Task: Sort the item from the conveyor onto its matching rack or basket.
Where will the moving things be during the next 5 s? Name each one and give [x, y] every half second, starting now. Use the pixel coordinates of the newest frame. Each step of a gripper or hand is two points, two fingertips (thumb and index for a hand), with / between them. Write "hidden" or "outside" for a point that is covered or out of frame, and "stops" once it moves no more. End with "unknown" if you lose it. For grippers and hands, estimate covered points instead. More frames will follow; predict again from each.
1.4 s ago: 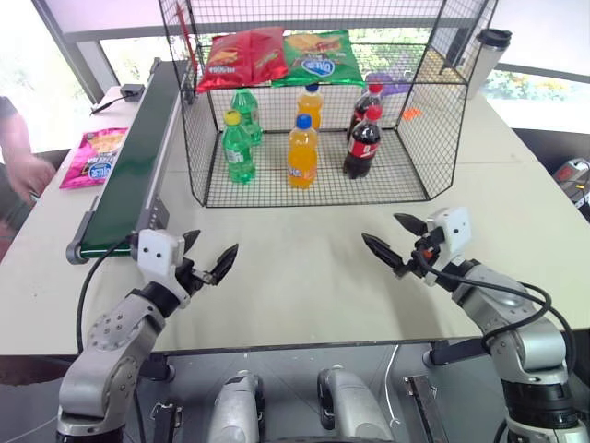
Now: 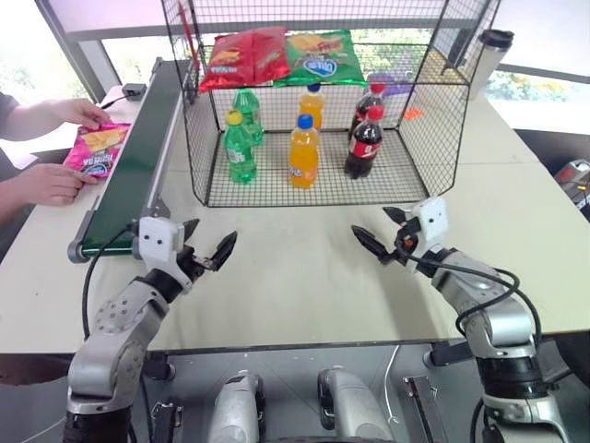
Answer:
pink chip bag: [97, 150] [133, 100] [149, 94] [143, 120] [130, 149] [121, 180] [119, 190] [114, 186] [45, 142] [105, 97] [236, 93]
left gripper: [199, 220]/[237, 232] [214, 205]/[252, 216] [216, 199]/[254, 213] [155, 141]/[198, 182] [92, 166]/[128, 206] [91, 187]/[113, 221] [97, 182]/[112, 214] [103, 190]/[111, 202] outside [35, 39]/[43, 43] [180, 23]/[189, 17]
right gripper: [383, 208]/[351, 225] [391, 198]/[360, 213] [391, 194]/[361, 209] [354, 170]/[330, 192] [320, 200]/[301, 234] [317, 211]/[300, 247] [322, 208]/[302, 243] [325, 202]/[303, 236] [327, 192]/[306, 224] [335, 158]/[317, 190] [330, 134]/[317, 169]
human hand on the left: [83, 173]/[98, 181] [107, 111]/[115, 107] [69, 113]/[74, 106] [18, 169]/[21, 177] outside [2, 191]/[6, 201] [8, 193]/[12, 204] [8, 201]/[12, 209] stops
human hand on the right: [98, 126]/[112, 121] [124, 82]/[134, 78] [103, 75]/[114, 67] [85, 132]/[100, 125] [75, 146]/[90, 145] [25, 164]/[39, 163] [19, 187]/[33, 181] [23, 194]/[36, 188] outside [26, 196]/[36, 190] [25, 200]/[35, 191]

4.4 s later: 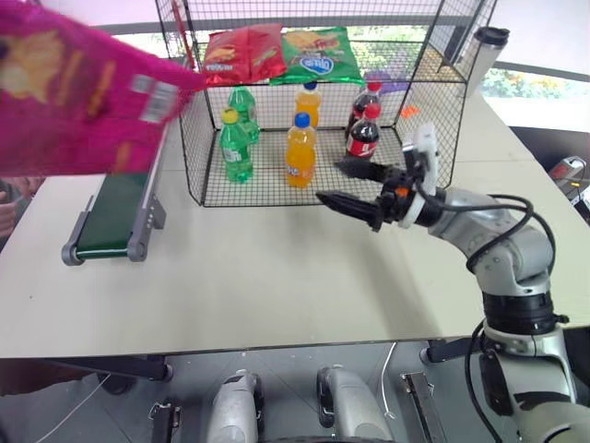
pink chip bag: [74, 98] [232, 92] [253, 96] [267, 104] [374, 93] [461, 42] [414, 33] [388, 43] [377, 51] stops
left gripper: [0, 44]/[7, 50] [175, 20]/[183, 15] [202, 32]/[210, 26] [211, 47]/[220, 44] [196, 98]/[213, 115] [229, 121]/[259, 151] [235, 129]/[271, 155] [231, 134]/[270, 158] [230, 137]/[270, 161] [229, 141]/[268, 164] [229, 144]/[268, 166]
right gripper: [336, 164]/[315, 194] [334, 135]/[322, 173] [316, 131]/[299, 155] [304, 139]/[292, 149] [388, 121]/[382, 125] [473, 59]/[469, 64] [428, 45]/[425, 50] [399, 49]/[396, 54] [385, 52]/[382, 59] [385, 49]/[380, 58] [392, 45]/[372, 65]

